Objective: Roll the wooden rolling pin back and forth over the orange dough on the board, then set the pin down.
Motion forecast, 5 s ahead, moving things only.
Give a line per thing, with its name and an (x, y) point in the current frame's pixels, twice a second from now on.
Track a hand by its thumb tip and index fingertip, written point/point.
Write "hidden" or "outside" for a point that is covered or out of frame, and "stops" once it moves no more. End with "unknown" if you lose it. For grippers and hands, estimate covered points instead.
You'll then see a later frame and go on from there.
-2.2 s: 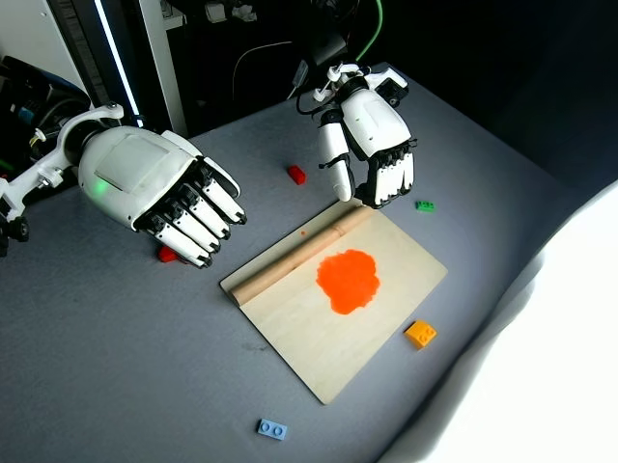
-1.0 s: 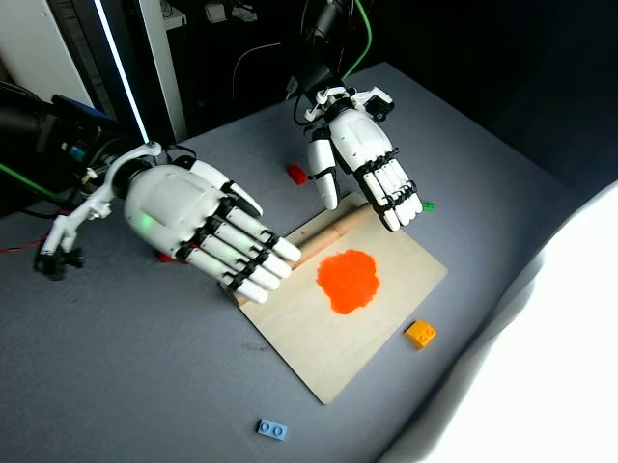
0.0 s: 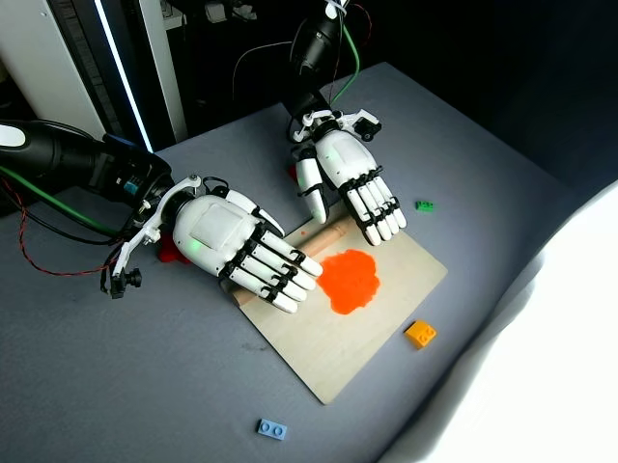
wooden rolling pin: (305, 253) (305, 253) (305, 253) (306, 253) (308, 254) (312, 258) (317, 263) (322, 268) (326, 273) (332, 279) (337, 285)
left robot hand: (283, 234)/(321, 271) (290, 234)/(328, 271) (296, 229)/(336, 263) (295, 238)/(333, 277) (295, 247)/(333, 286) (298, 252)/(336, 293) (302, 257)/(339, 298) (306, 262)/(343, 305) (311, 269)/(348, 313) (315, 276)/(351, 323) (319, 282)/(355, 332)
right robot hand: (322, 222)/(376, 243) (315, 227)/(368, 249) (318, 230)/(372, 252) (315, 231)/(367, 256) (315, 234)/(368, 258) (318, 238)/(371, 261) (324, 243)/(379, 265) (329, 248)/(386, 271) (332, 254)/(389, 277) (337, 260)/(393, 284) (342, 266)/(399, 290)

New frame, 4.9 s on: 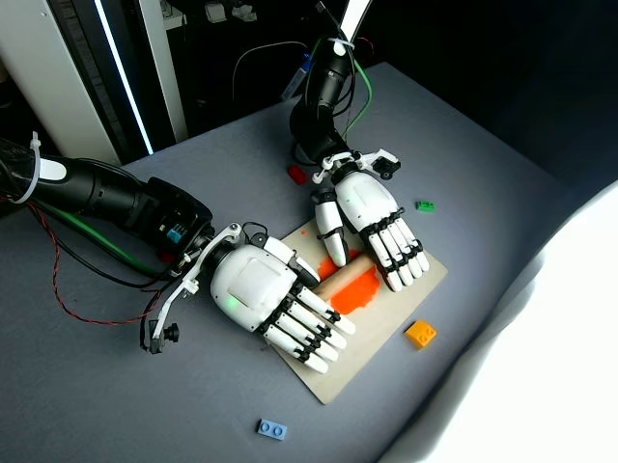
wooden rolling pin: (336, 284) (341, 289) (346, 295) (349, 300) (353, 305) (357, 310) (360, 312) (361, 313) (359, 312) (356, 309) (352, 306)
left robot hand: (318, 281)/(353, 330) (323, 288)/(361, 340) (328, 294)/(367, 346) (331, 300)/(370, 353) (332, 305)/(370, 359) (337, 310)/(373, 367) (341, 313)/(377, 372) (343, 315)/(377, 373) (340, 314)/(371, 367) (334, 308)/(365, 359) (328, 299)/(360, 351)
right robot hand: (341, 265)/(397, 289) (347, 269)/(406, 294) (351, 275)/(410, 300) (354, 281)/(412, 307) (358, 286)/(418, 312) (363, 290)/(423, 316) (366, 291)/(424, 317) (367, 291)/(421, 317) (366, 289)/(418, 316) (362, 283)/(414, 311) (358, 276)/(411, 304)

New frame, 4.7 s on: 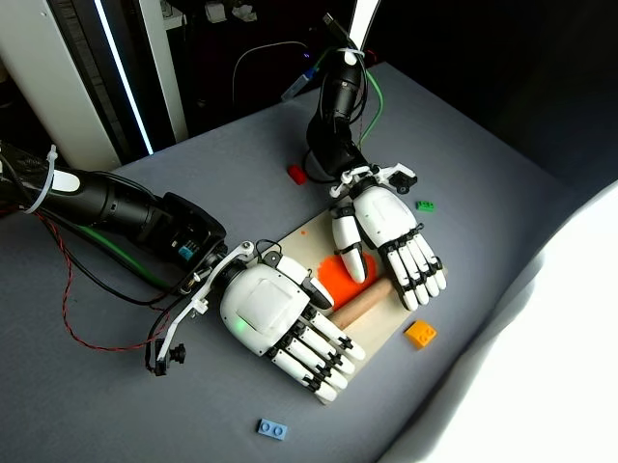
wooden rolling pin: (354, 308) (351, 304) (347, 300) (343, 296) (340, 292) (336, 288) (333, 286) (330, 284) (325, 278) (317, 273) (308, 268)
left robot hand: (331, 305)/(363, 356) (326, 296)/(358, 347) (318, 286)/(350, 336) (311, 279)/(342, 327) (307, 275)/(338, 322) (300, 270)/(330, 316) (295, 266)/(324, 313) (291, 261)/(321, 307) (289, 263)/(317, 310) (286, 261)/(314, 306) (283, 259)/(312, 303)
right robot hand: (359, 281)/(412, 309) (358, 273)/(410, 300) (355, 266)/(407, 292) (351, 259)/(402, 286) (347, 252)/(396, 280) (344, 247)/(395, 275) (342, 245)/(392, 273) (343, 247)/(392, 277) (341, 238)/(390, 268) (335, 232)/(383, 261) (330, 225)/(376, 255)

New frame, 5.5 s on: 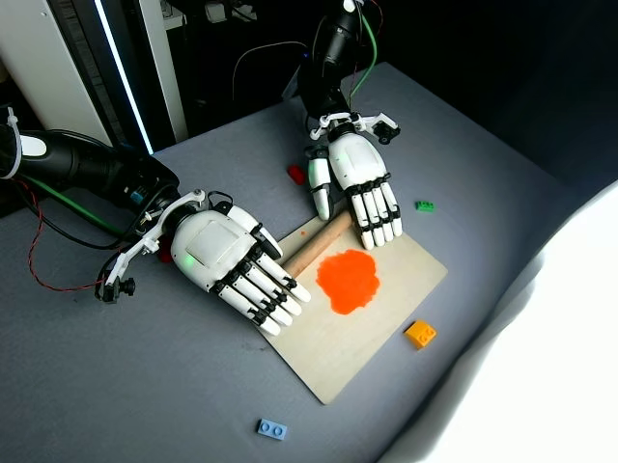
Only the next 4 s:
wooden rolling pin: (299, 262) (299, 263) (299, 262) (301, 261) (308, 259) (311, 258) (313, 256) stops
left robot hand: (280, 257)/(309, 299) (280, 257)/(310, 299) (282, 255)/(309, 299) (283, 255)/(311, 299) (285, 256)/(314, 299) (289, 253)/(319, 298) (295, 251)/(327, 298) (297, 254)/(334, 309) (295, 261)/(333, 325)
right robot hand: (324, 219)/(369, 248) (323, 218)/(366, 248) (324, 219)/(368, 251) (326, 219)/(371, 252) (336, 220)/(382, 255) (337, 220)/(384, 257) (340, 217)/(386, 256) (337, 203)/(380, 247) (328, 188)/(368, 236)

